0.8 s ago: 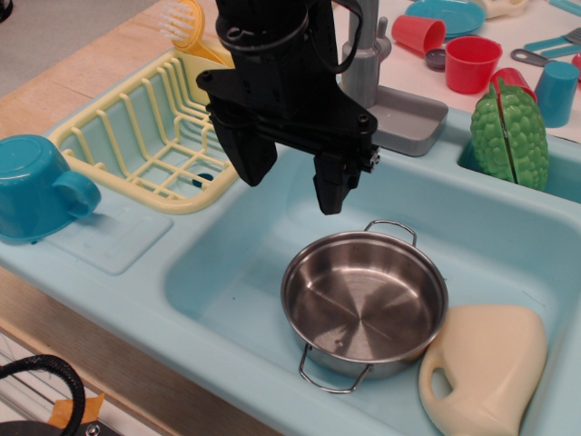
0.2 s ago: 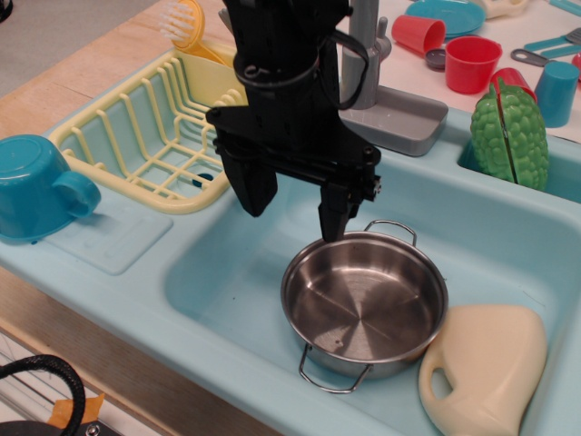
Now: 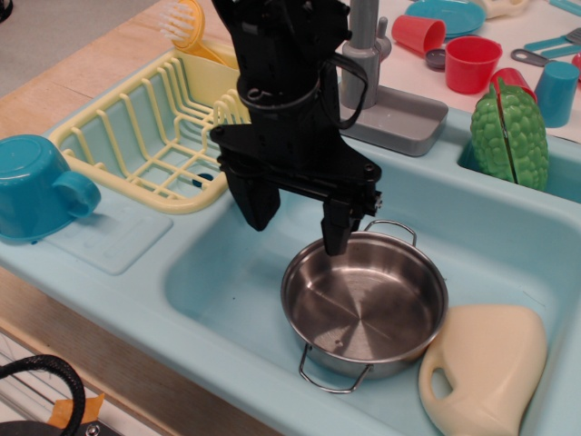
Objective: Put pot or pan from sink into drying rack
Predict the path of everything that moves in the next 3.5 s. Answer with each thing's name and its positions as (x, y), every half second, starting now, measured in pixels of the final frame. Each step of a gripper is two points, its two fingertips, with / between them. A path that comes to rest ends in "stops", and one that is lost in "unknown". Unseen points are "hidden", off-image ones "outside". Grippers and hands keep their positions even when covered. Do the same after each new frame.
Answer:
stainless steel pot: (364, 304) (364, 304) (355, 283) (331, 228) (308, 174) (279, 127) (230, 109) (181, 92)
black robot gripper: (260, 229)/(335, 253) (281, 251)/(336, 269) (283, 245)/(323, 258) (257, 195)/(288, 206) (231, 146)/(253, 153) (202, 104)/(217, 110) (161, 94)/(175, 99) (120, 84)/(133, 88)

